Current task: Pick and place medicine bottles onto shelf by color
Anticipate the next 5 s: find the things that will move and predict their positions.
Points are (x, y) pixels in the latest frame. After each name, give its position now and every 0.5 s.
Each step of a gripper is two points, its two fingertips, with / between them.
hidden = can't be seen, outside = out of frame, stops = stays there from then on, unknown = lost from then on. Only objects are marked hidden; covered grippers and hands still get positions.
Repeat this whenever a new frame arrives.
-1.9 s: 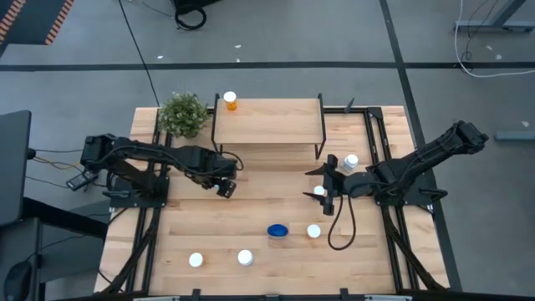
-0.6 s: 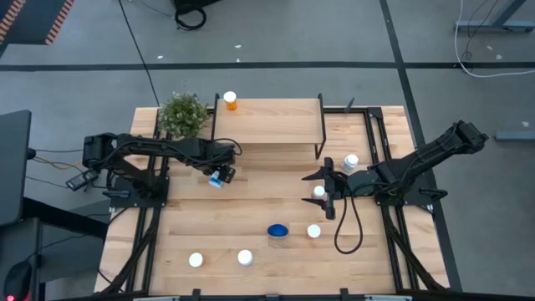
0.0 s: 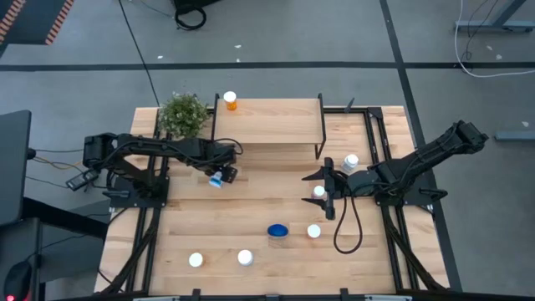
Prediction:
white bottle with blue label: (217, 179) (217, 179) (217, 179) (218, 180) (225, 178) (237, 161) (243, 133) (239, 132) (235, 130) stops
robot's left gripper: (211, 169)/(227, 176) (211, 173)/(226, 181) (213, 175)/(228, 183) (217, 177)/(227, 183) (227, 178)/(236, 184) (241, 156)/(250, 164) (237, 130)/(248, 135) (230, 124)/(242, 127) (227, 124)/(240, 125) (228, 125)/(244, 129) (228, 121)/(248, 127)
robot's right gripper: (301, 199)/(302, 180) (302, 199)/(302, 180) (302, 199)/(302, 180) (303, 200)/(303, 182) (303, 201)/(303, 183) (304, 201)/(305, 184) (304, 204)/(305, 187) (306, 206)/(307, 189) (306, 206)/(307, 188) (308, 211)/(308, 193) (309, 213)/(309, 195)

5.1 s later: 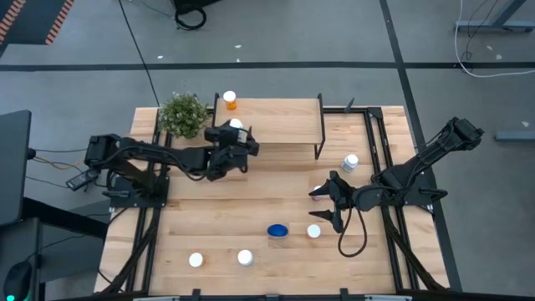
white bottle with blue label: (236, 129) (235, 129) (235, 130) hidden hidden hidden (227, 123) (227, 121) stops
robot's left gripper: (231, 121)/(251, 127) (238, 127)/(258, 137) (249, 148)/(250, 150) (244, 137)/(245, 138) (239, 127)/(240, 127) (241, 128)/(241, 128) (235, 137)/(235, 137) (228, 130)/(228, 131) (229, 130)/(229, 131) (235, 154)/(236, 155) (233, 178)/(234, 179)
robot's right gripper: (309, 213)/(309, 195) (309, 213)/(309, 195) (309, 213)/(309, 195) (309, 210)/(309, 192) (308, 210)/(309, 191) (308, 210)/(309, 192) (308, 210)/(309, 192) (309, 212)/(309, 193) (309, 212)/(309, 194) (308, 210)/(309, 192) (302, 232)/(300, 213)

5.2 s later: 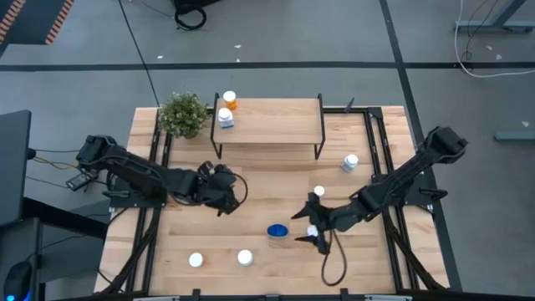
container with blue lid: (278, 232) (278, 232) (278, 229) (276, 216) (279, 160) (280, 116) (267, 112) (256, 105) (259, 101) stops
robot's left gripper: (230, 180)/(234, 185) (227, 176)/(237, 189) (226, 153)/(238, 163) (231, 164)/(239, 174) (243, 183)/(246, 191) (250, 171)/(253, 176) (248, 175)/(250, 179) (245, 183)/(246, 187) stops
robot's right gripper: (294, 240)/(291, 219) (280, 243)/(280, 222) (276, 237)/(278, 218) (274, 223)/(276, 213) (275, 155)/(279, 145) (277, 120)/(281, 111) (264, 117)/(267, 108) (253, 109)/(257, 101) (256, 106)/(259, 97) stops

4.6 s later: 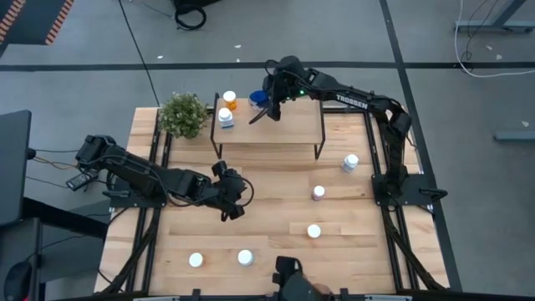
robot's right gripper: (257, 104)/(259, 95) (258, 105)/(260, 96) (257, 106)/(260, 94) (260, 99)/(264, 86) (271, 104)/(275, 92) (272, 99)/(274, 93) (272, 100)/(273, 99) (271, 102)/(272, 101) stops

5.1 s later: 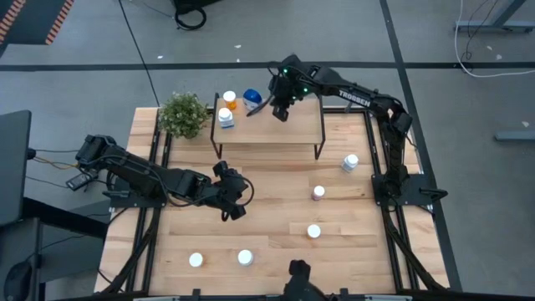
robot's left gripper: (247, 185)/(248, 186) (248, 185)/(248, 186) (248, 185)/(248, 186) (248, 186)/(248, 186) (247, 186)/(248, 186) (246, 185)/(246, 186) (236, 195)/(237, 196) (234, 204)/(234, 205) (234, 204)/(234, 204) (236, 199)/(236, 199) (236, 199)/(236, 200)
robot's right gripper: (270, 107)/(271, 106) (261, 119)/(261, 118) (255, 108)/(255, 107) (255, 107)/(255, 106) (260, 102)/(261, 101) (266, 124)/(267, 123) (286, 179)/(286, 174) (306, 200)/(307, 187) (318, 193)/(321, 180) (317, 195)/(321, 183) (317, 196)/(320, 184)

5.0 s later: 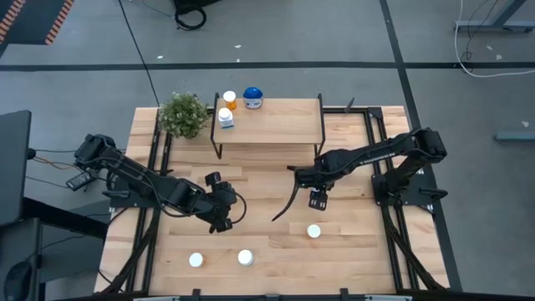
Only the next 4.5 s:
robot's right gripper: (317, 196)/(320, 184) (320, 201)/(324, 189) (316, 200)/(320, 188) (315, 197)/(317, 188) (301, 152)/(305, 143) (303, 134)/(307, 127) (299, 132)/(305, 122) (309, 129)/(315, 118) (308, 128)/(310, 125) (300, 126)/(301, 125)

